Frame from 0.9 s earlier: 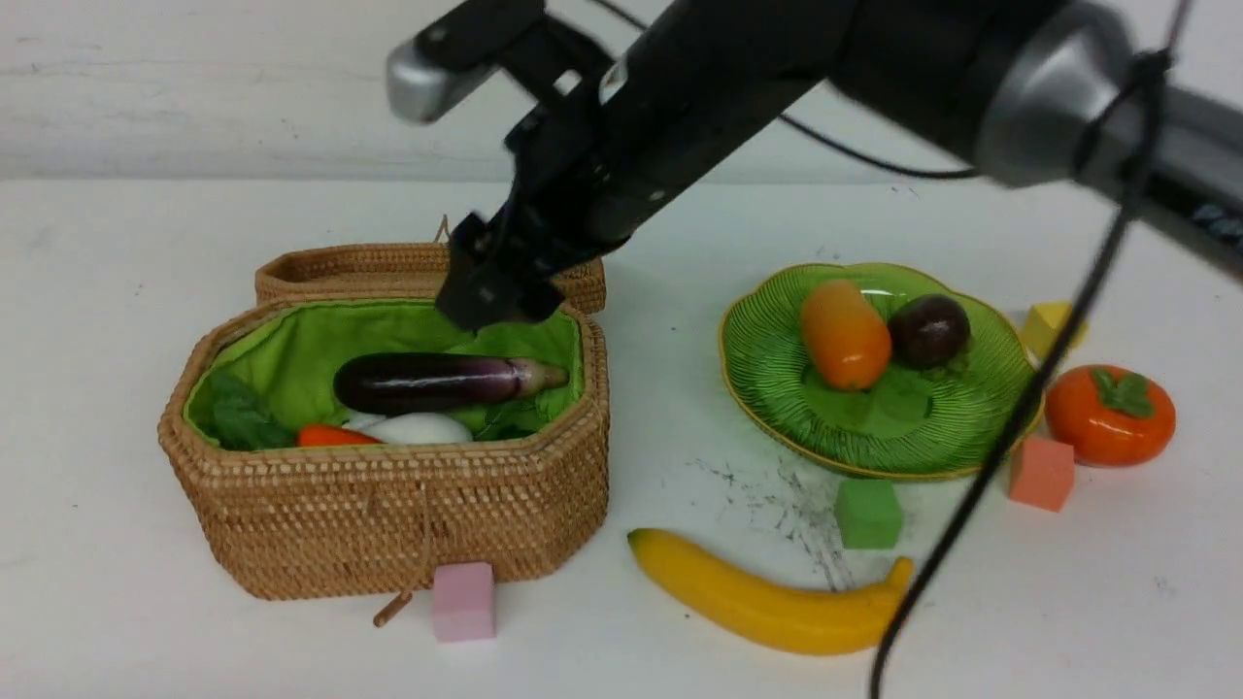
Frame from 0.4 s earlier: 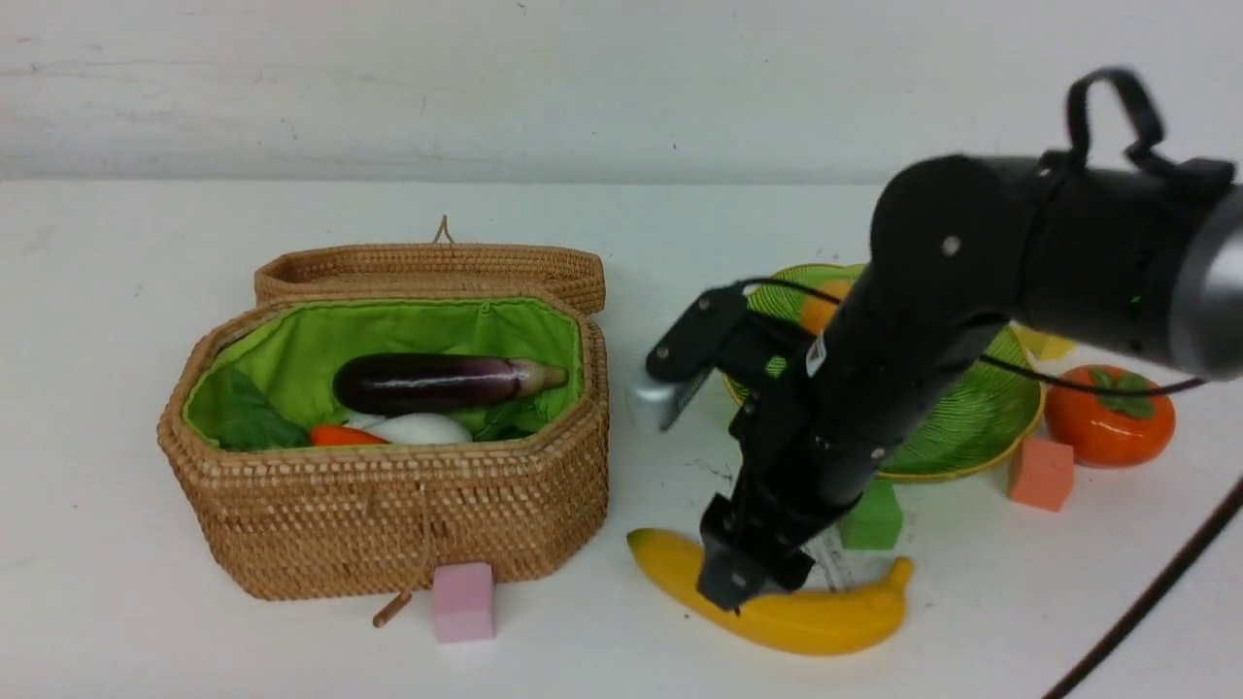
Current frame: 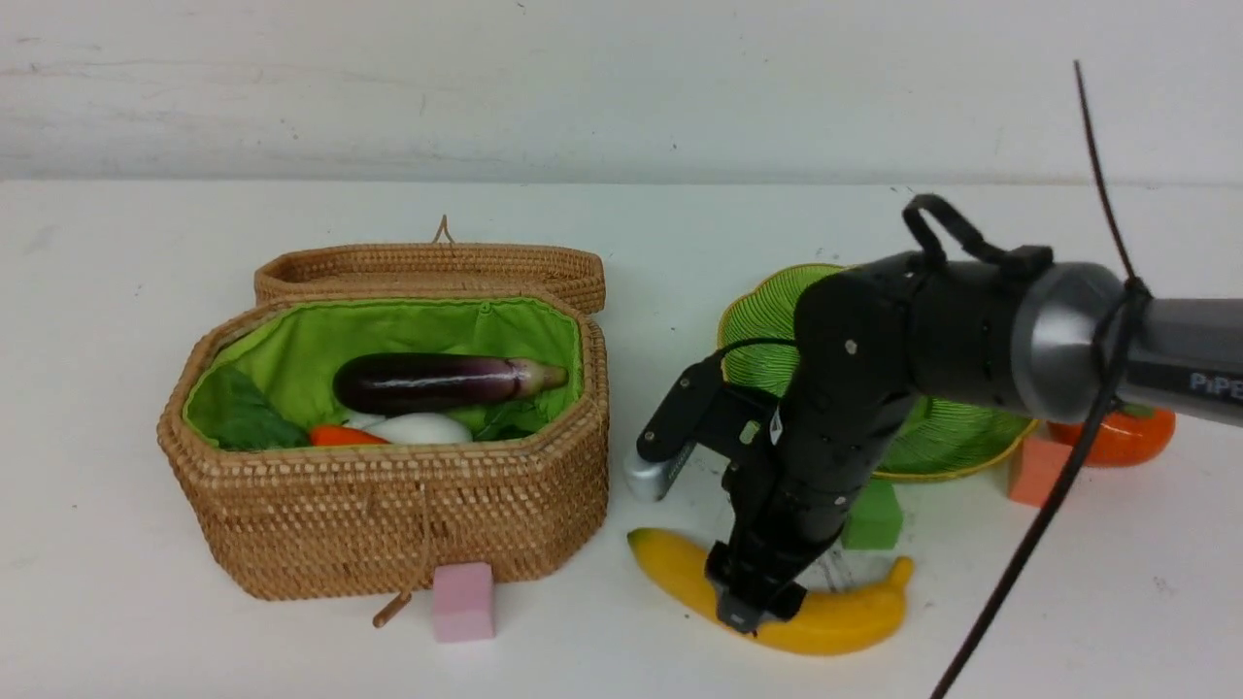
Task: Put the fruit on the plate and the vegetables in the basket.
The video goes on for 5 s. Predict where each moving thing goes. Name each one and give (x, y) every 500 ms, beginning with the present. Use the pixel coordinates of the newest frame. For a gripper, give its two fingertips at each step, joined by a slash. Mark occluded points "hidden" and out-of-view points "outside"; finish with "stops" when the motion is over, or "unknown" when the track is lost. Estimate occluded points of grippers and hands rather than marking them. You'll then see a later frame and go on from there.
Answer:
yellow banana: (773, 606) (799, 426) (809, 374) (821, 393) (844, 401) (851, 403) (844, 401) (840, 402) (837, 405) stops
orange persimmon: (1109, 415) (1109, 415) (1109, 415) (1109, 415) (1109, 415) (1110, 411) (1115, 388) (1091, 340) (1003, 362) (954, 378) (954, 386)
wicker basket with green lining: (388, 427) (377, 402) (373, 392) stops
robot's right gripper: (731, 624)/(762, 551) (658, 449)/(696, 431) (752, 293)/(793, 303) (729, 337)/(791, 349) (972, 246)/(1069, 249) (1120, 390)/(1192, 433) (1089, 398)/(1144, 435) (1098, 198)/(1150, 233) (922, 341)/(974, 350) (986, 282)/(1059, 290) outside

